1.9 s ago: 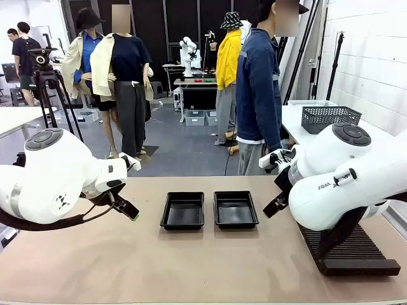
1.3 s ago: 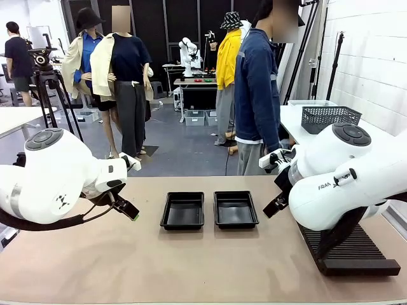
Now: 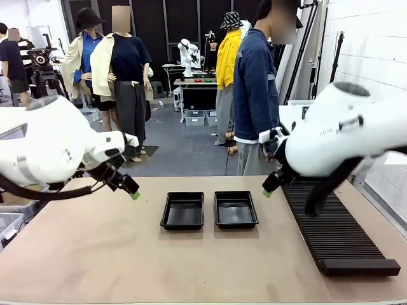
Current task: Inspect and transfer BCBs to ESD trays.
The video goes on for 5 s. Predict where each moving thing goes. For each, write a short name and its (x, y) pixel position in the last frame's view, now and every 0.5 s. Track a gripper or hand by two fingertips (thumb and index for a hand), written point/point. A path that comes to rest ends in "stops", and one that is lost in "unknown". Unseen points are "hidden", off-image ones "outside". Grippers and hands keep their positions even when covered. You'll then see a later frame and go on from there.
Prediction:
green circuit board: hidden hidden hidden hidden hidden hidden (324, 110) (307, 94) (306, 98) (304, 101) (302, 102)
hand on the left: (274, 158)/(270, 162) (276, 158)/(272, 163) (292, 147)/(291, 151) (312, 132)/(314, 137) (328, 121)/(333, 125) (330, 119)/(334, 124) (325, 107)/(326, 111) (304, 93)/(307, 96) (300, 97)/(304, 100) (296, 101)/(301, 104) (295, 102)/(300, 105)
robot's left gripper: (136, 198)/(116, 190) (126, 172)/(112, 174) (97, 151)/(88, 164) (62, 132)/(57, 151) (43, 136)/(42, 156) stops
robot's right gripper: (286, 184)/(266, 195) (294, 171)/(275, 170) (320, 157)/(306, 142) (359, 151)/(359, 128) (376, 158)/(385, 134) stops

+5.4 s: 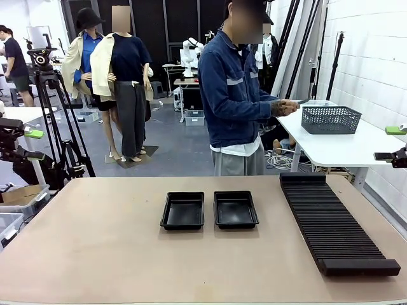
green circuit board: (300, 103) (307, 102) (299, 127) (304, 170) (318, 192) (329, 210) stops
hand on the left: (294, 102)/(299, 106) (297, 97)/(300, 103) (296, 121)/(294, 128) (297, 160)/(300, 168) (311, 183)/(315, 191) (316, 198)/(320, 205) (284, 184)/(285, 191) (252, 170)/(250, 176) (256, 158)/(253, 164) (283, 147)/(281, 153) (319, 112)/(318, 119)
hand on the right: (293, 100)/(299, 104) (304, 105)/(312, 107) (300, 118)/(301, 124) (288, 130)/(288, 139) outside outside outside outside outside outside outside
robot's right gripper: (374, 156)/(384, 132) (374, 156)/(384, 132) (374, 156)/(384, 132) (374, 156)/(384, 132) (374, 156)/(384, 132) (374, 156)/(385, 132) (375, 156)/(385, 132) (375, 156)/(385, 132) (375, 156)/(385, 132) (375, 156)/(385, 132) (365, 153)/(372, 130)

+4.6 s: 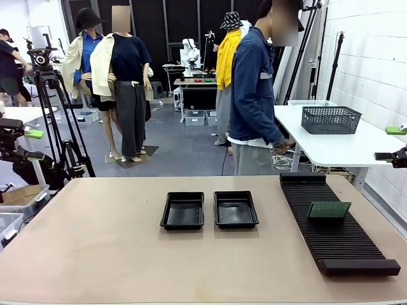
green circuit board: hidden hidden hidden hidden (338, 108) (331, 99) (327, 94) (328, 96) (329, 98) (331, 98) (335, 97)
hand on the left: (288, 145)/(287, 151) (326, 104)/(326, 111) (335, 112)/(338, 116) (335, 119)/(339, 123) (339, 111)/(343, 115) (334, 98)/(338, 101) (330, 95)/(334, 98) (330, 97)/(335, 100) (331, 98)/(336, 101) stops
hand on the right: outside outside outside outside outside (315, 90)/(321, 93) (316, 90)/(321, 94) (316, 92)/(322, 95) (317, 93)/(322, 96) (320, 93)/(325, 96) (325, 91)/(329, 95)
robot's right gripper: (374, 156)/(384, 132) (362, 153)/(368, 130) (347, 160)/(346, 142) (345, 172)/(341, 164) (344, 180)/(346, 184) (341, 186)/(351, 198) (338, 185)/(350, 202) (336, 184)/(347, 201) (331, 184)/(342, 200) (329, 190)/(339, 206) (326, 194)/(335, 210)

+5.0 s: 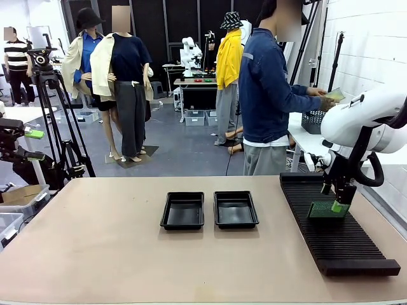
green circuit board: (329, 210) (329, 210) (329, 210) (329, 210) (328, 209) (328, 208) (328, 208) (328, 202) (328, 194) (325, 188) (320, 182)
green circuit board: (335, 97) (334, 95) (332, 102) (331, 103) (327, 90) hidden hidden hidden hidden hidden hidden
hand on the left: (332, 100)/(336, 104) (331, 96)/(336, 99) (326, 103)/(330, 107) (331, 101)/(335, 105) (329, 94)/(334, 96) (327, 95)/(331, 98) (320, 98)/(325, 102) (300, 121)/(302, 126) (276, 150)/(274, 155) outside outside
hand on the right: (325, 91)/(329, 95) (328, 92)/(331, 94) (329, 95)/(335, 93) (323, 95)/(327, 93) (318, 87)/(323, 89) outside (301, 93)/(305, 93) outside outside outside outside
robot's right gripper: (326, 194)/(335, 210) (324, 194)/(333, 210) (324, 195)/(332, 210) (324, 200)/(329, 209) (326, 205)/(326, 206) (326, 205)/(326, 205) (326, 205)/(326, 205) (325, 205)/(326, 205) (324, 196)/(324, 196) (326, 180)/(326, 180) (322, 169)/(322, 170)

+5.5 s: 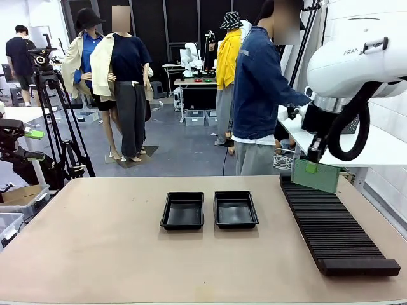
green circuit board: (315, 176) (284, 175) (251, 178) (219, 183) (200, 189) (185, 200) (183, 200) (182, 201) (182, 201) (182, 202) (183, 205)
robot's right gripper: (310, 171)/(310, 171) (280, 168)/(279, 168) (251, 170)/(250, 170) (219, 174)/(219, 174) (203, 180)/(202, 179) (187, 190)/(187, 190) (185, 192)/(184, 192) (184, 192)/(184, 192) (184, 192)/(184, 192) (185, 193)/(184, 193) (186, 197)/(185, 196)

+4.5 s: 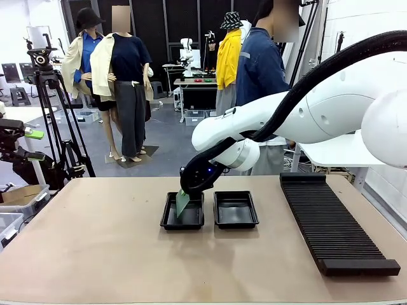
green circuit board: (182, 202) (183, 205) (184, 208) (185, 212) stops
green circuit board: hidden hidden hidden hidden (322, 200) (325, 205) stops
hand on the left: outside outside outside outside (325, 192)/(331, 200) (331, 195)/(340, 204) (327, 173)/(333, 181) (315, 139)/(314, 145) outside outside outside
robot's right gripper: (185, 193)/(184, 193) (186, 197)/(185, 196) (189, 198)/(183, 194) (195, 197)/(176, 189) (199, 200)/(175, 193) stops

